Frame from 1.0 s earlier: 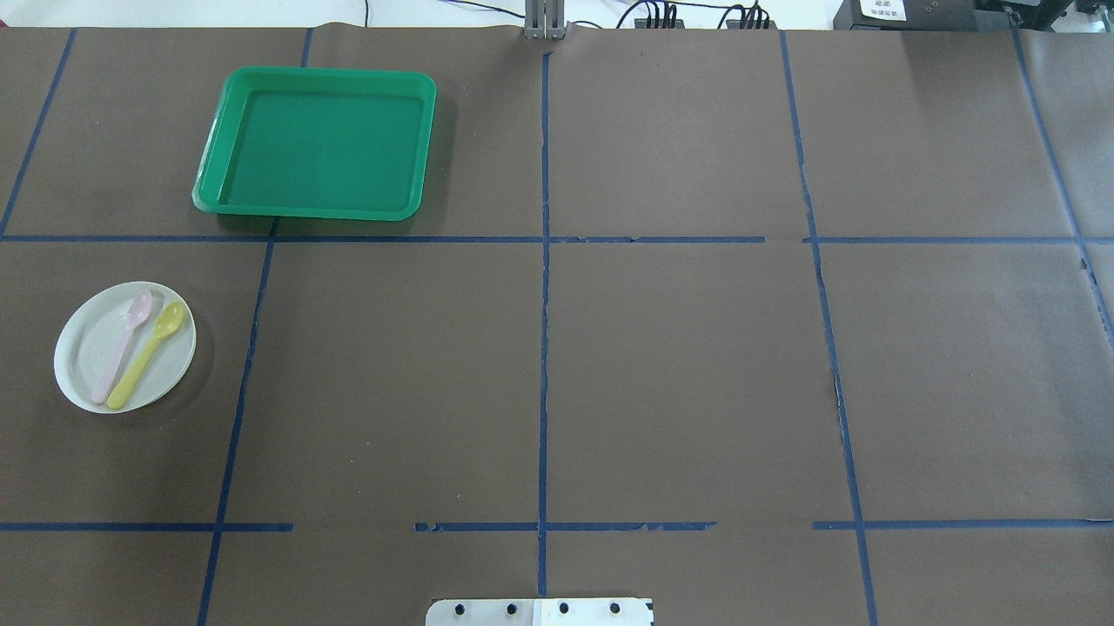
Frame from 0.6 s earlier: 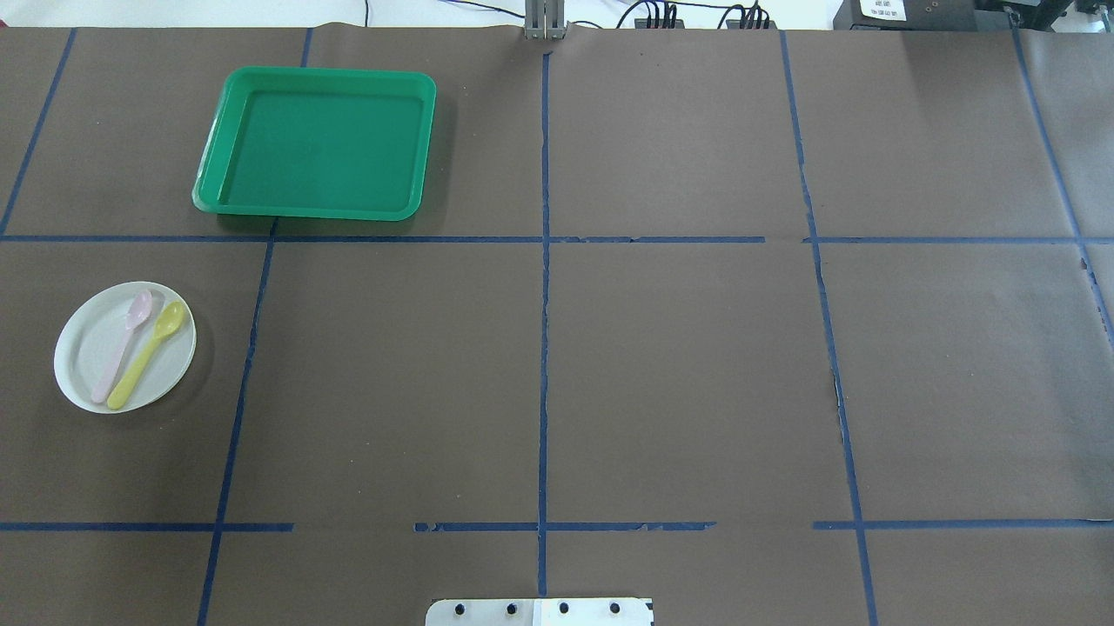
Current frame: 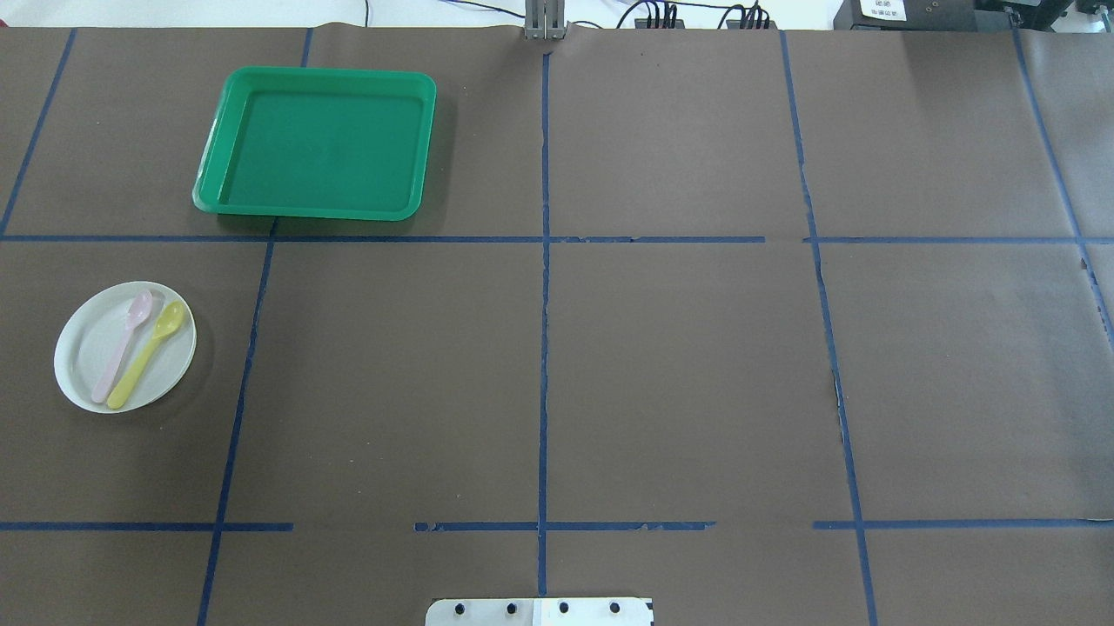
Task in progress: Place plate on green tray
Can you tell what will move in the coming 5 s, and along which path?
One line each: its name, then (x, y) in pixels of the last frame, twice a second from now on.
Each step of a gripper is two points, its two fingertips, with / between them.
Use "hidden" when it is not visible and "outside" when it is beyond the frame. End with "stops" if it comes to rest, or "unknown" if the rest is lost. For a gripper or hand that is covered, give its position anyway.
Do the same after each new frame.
white plate with two spoons: (125, 346) (125, 346) (125, 346) (126, 346) (129, 348) (159, 343) (200, 320) (274, 213) (299, 148) (308, 114) (313, 132)
robot's left gripper: outside outside/(44, 267) (27, 285)/(82, 294) (51, 304)/(100, 314) (83, 328)/(96, 331) (108, 342)/(109, 342) (154, 310)/(155, 310) (216, 221)/(217, 220) (239, 162)/(241, 161) (247, 134)/(249, 132) (231, 138)/(269, 116)

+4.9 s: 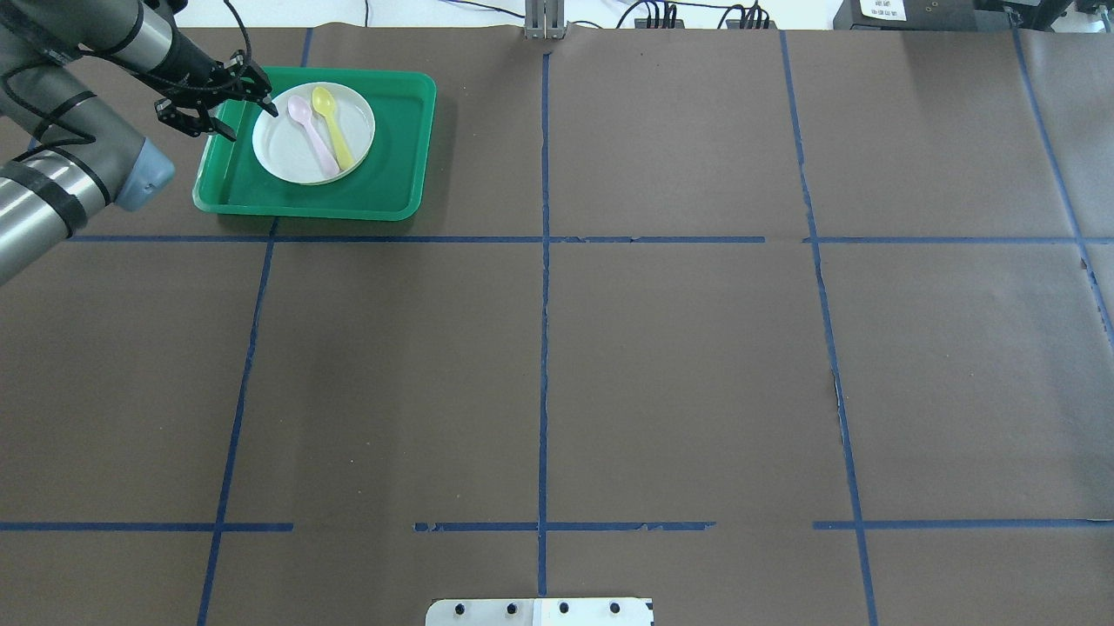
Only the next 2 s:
robot's left gripper: (236, 136)/(269, 117) (169, 148)/(221, 128) outside/(43, 95) outside outside

